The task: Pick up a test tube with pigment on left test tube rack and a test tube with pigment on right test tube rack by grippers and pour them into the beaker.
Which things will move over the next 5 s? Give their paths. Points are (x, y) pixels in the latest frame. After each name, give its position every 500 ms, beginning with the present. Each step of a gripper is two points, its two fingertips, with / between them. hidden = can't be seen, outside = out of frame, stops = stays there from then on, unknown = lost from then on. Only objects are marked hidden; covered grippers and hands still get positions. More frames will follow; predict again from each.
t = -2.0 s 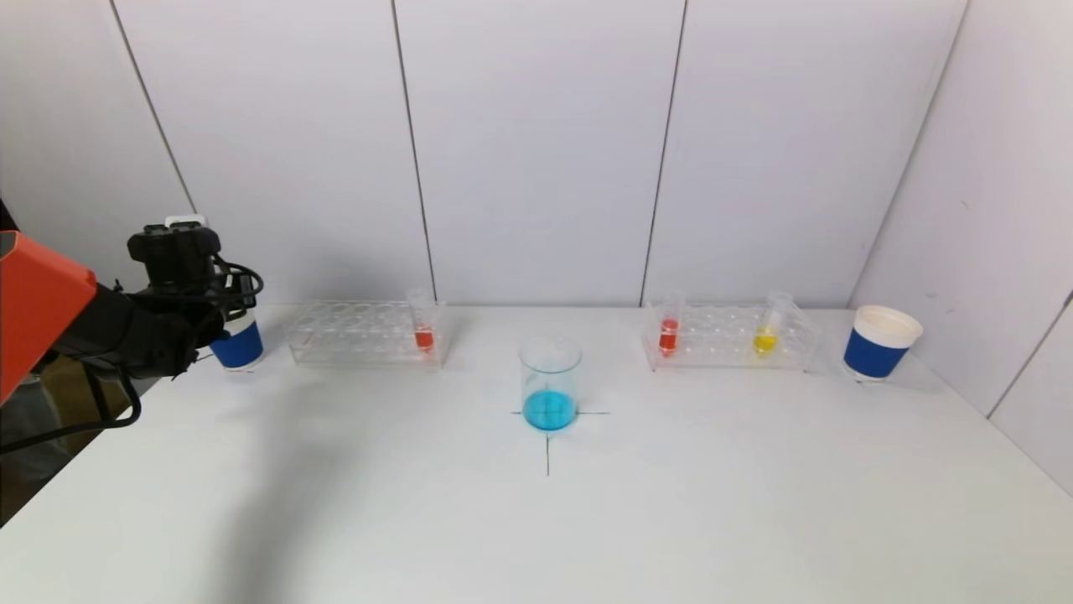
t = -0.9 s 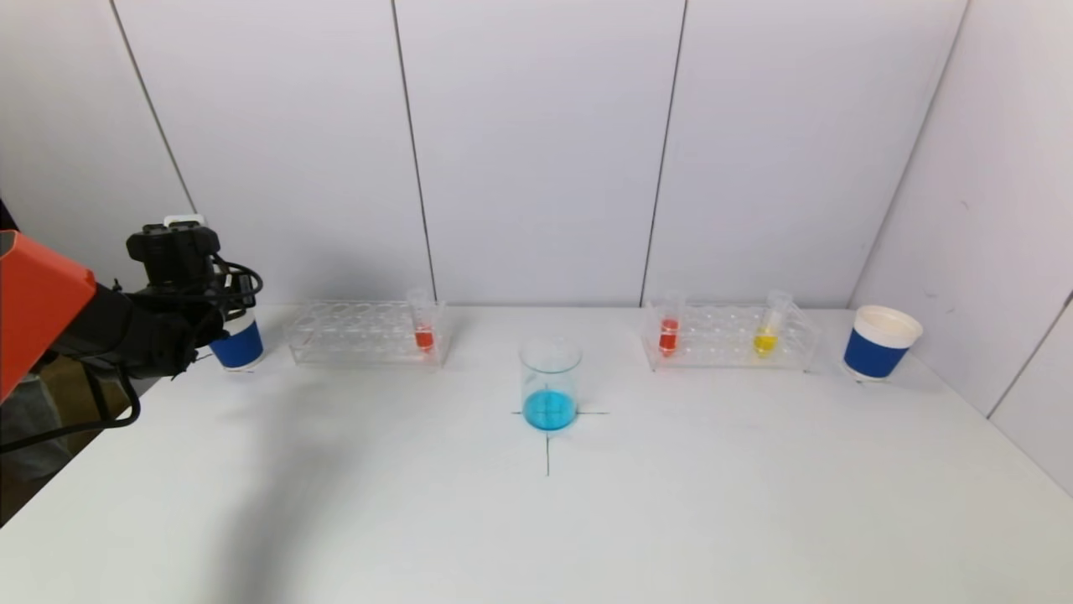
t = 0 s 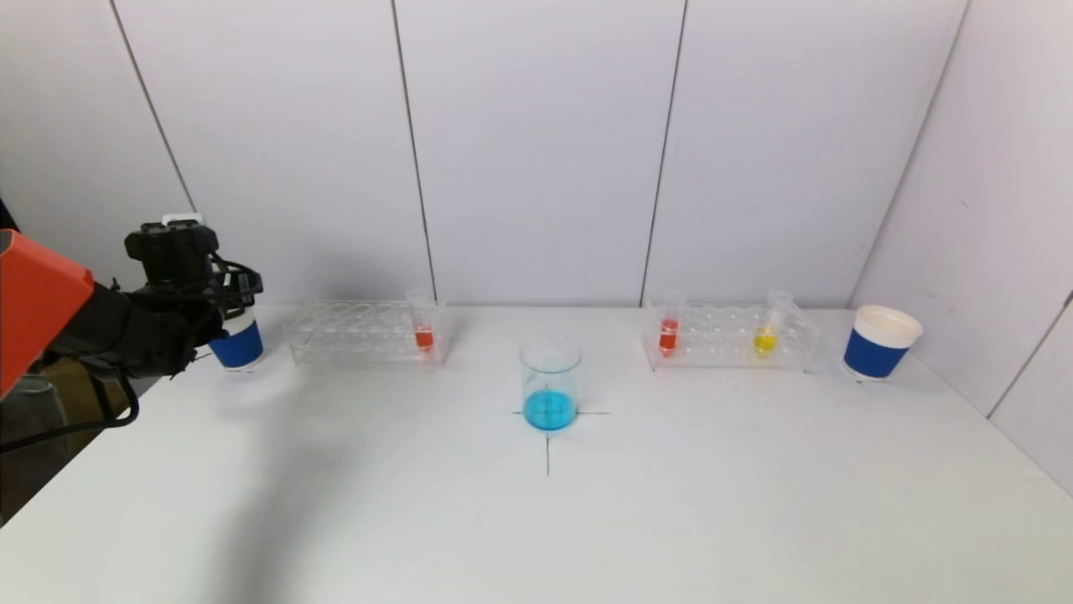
robot's left gripper: (168, 279)/(243, 268) (169, 258)/(248, 247) (154, 212)/(253, 205) outside/(130, 264) outside outside outside outside outside stops

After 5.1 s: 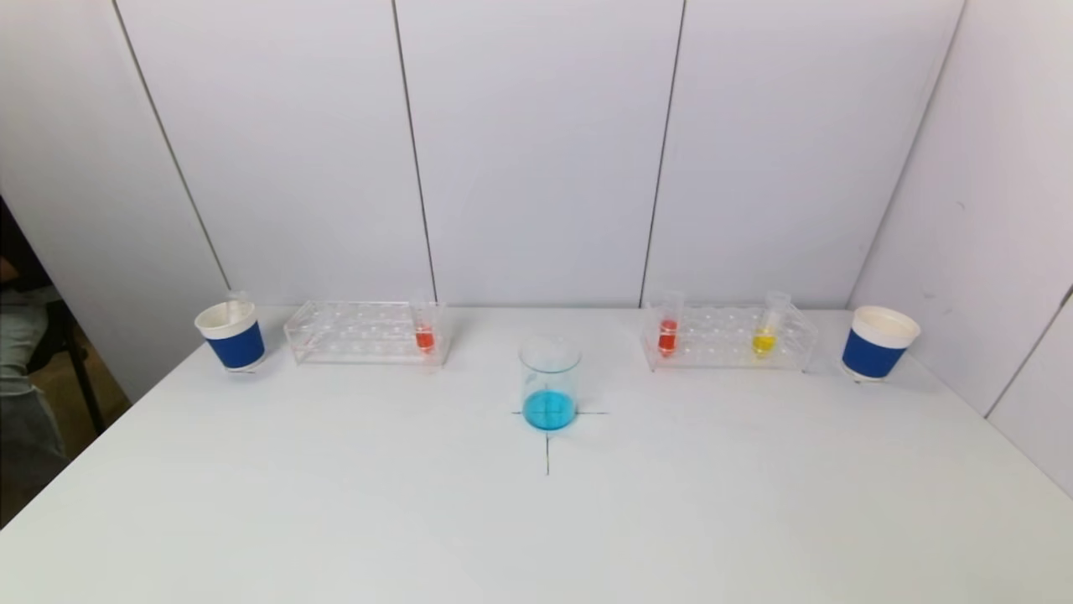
robot's right gripper: outside outside outside (1060, 323)/outside (866, 255)/(979, 256) (741, 277)/(834, 282) (685, 307)/(766, 312) (662, 315)/(737, 318) (652, 312)/(724, 316) (648, 306)/(718, 310) (647, 302)/(715, 307)

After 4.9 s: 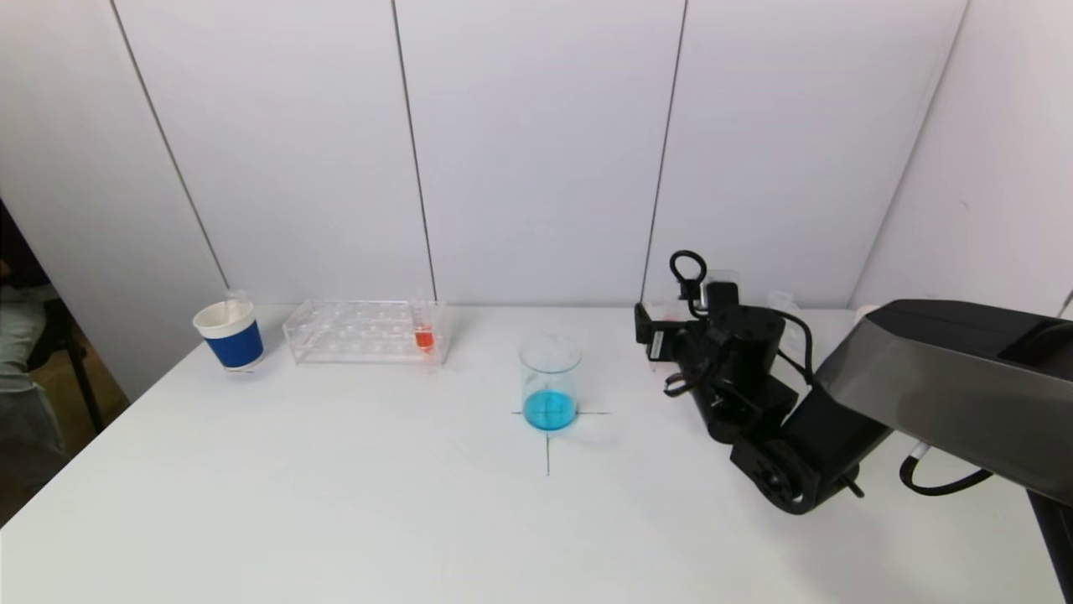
robot's right gripper: (647, 302)/(716, 307) (644, 299)/(711, 303) (644, 294)/(710, 298) (646, 291)/(712, 296) (643, 290)/(708, 294) (644, 290)/(709, 293) (645, 289)/(710, 292) (644, 290)/(708, 293) (645, 289)/(709, 292) (654, 290)/(701, 292) (670, 290)/(686, 291)

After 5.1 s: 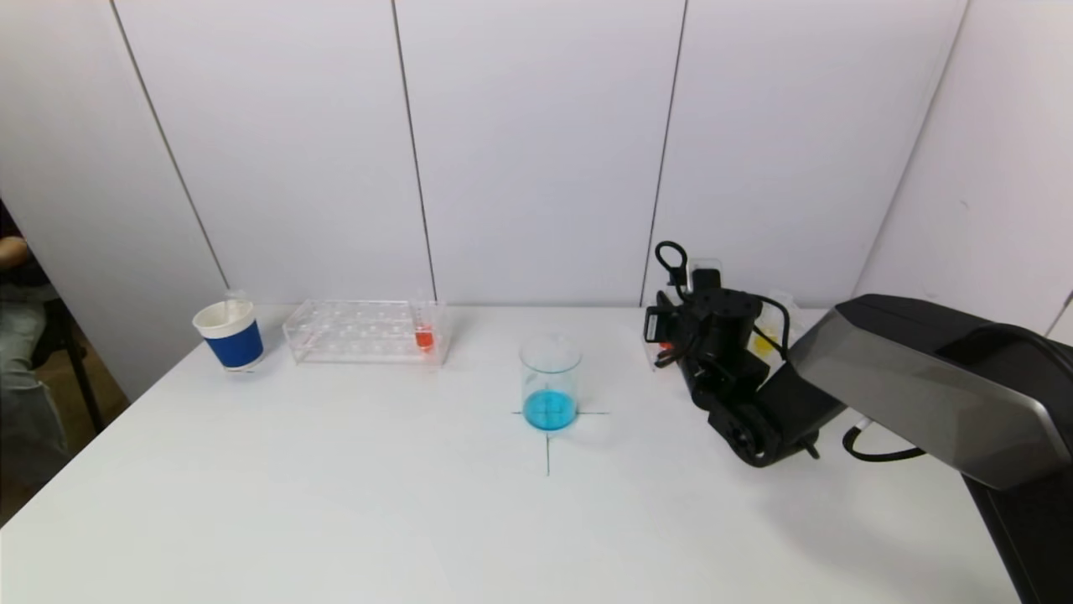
test tube with red pigment: (669, 325) (669, 325) (670, 315) (673, 303) (676, 293) (678, 281) (680, 258) (669, 244) (641, 247) (622, 255) (610, 270)
robot's right gripper: (670, 290)/(686, 291) (670, 291)/(686, 291) (670, 281)/(686, 282) (673, 270)/(690, 270) (676, 260)/(693, 260) (678, 245)/(696, 244) (679, 218)/(697, 217) (662, 200)/(680, 198) (631, 194)/(649, 190) (596, 216)/(612, 207) (585, 241)/(596, 227)

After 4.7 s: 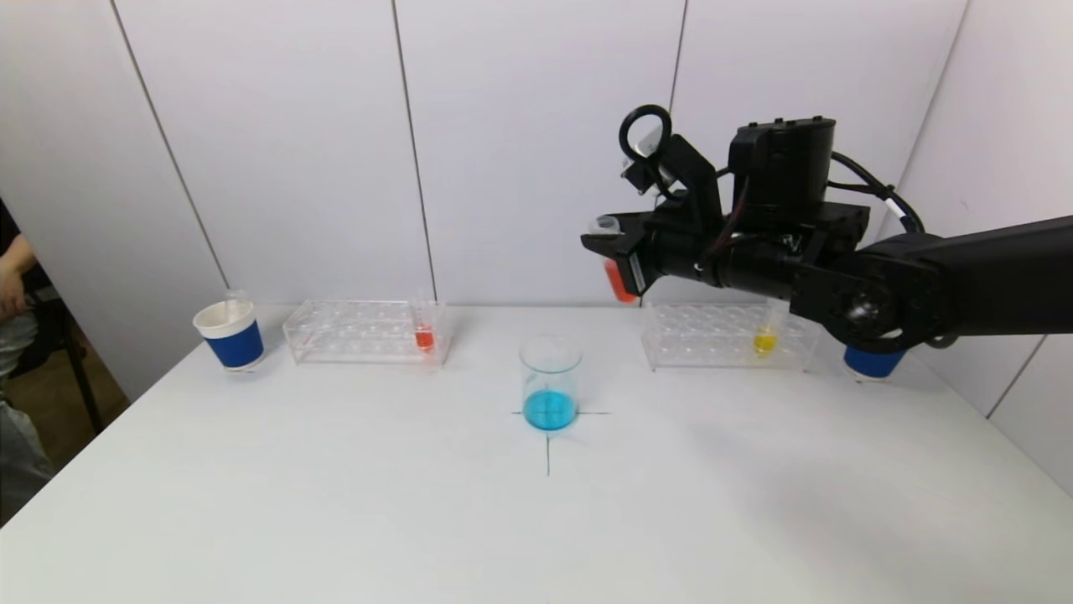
test tube with red pigment: (615, 260) (605, 274) (597, 280) (592, 283) (589, 285) (587, 289) (587, 290) (584, 288) (582, 288) (576, 289) (573, 288)
robot's right gripper: (591, 225)/(605, 213) (579, 249)/(589, 234) (569, 264)/(577, 247) (567, 268)/(573, 250) (563, 275)/(567, 257) (561, 283)/(564, 264) (562, 287)/(564, 268) (561, 286)/(562, 267) (558, 286)/(559, 267) (545, 291)/(546, 272) (544, 294)/(544, 274)

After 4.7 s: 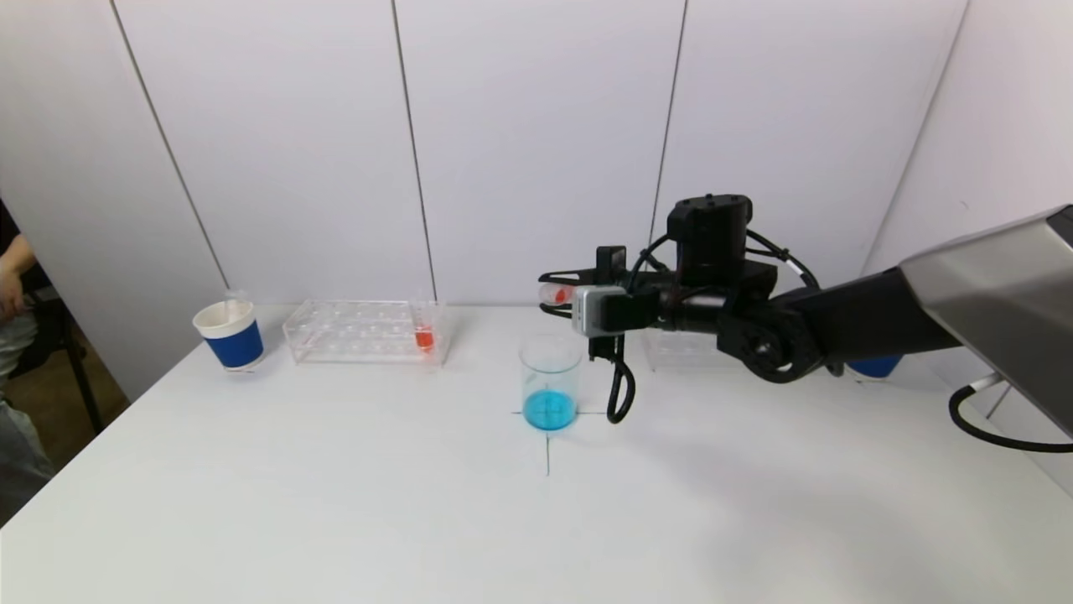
test tube with red pigment: (573, 289) (572, 288) (572, 288) (575, 288) (576, 287) (575, 286) (575, 284) (575, 283) (575, 282) (578, 278) (591, 257)
robot's right gripper: (544, 292)/(544, 273) (543, 293)/(543, 274) (545, 295)/(545, 276) (549, 294)/(549, 275) (553, 295)/(553, 278) (554, 293)/(553, 276) (555, 294)/(553, 278) (556, 293)/(553, 278) (556, 294)/(552, 279) (553, 296)/(550, 281) (563, 245)/(566, 226)

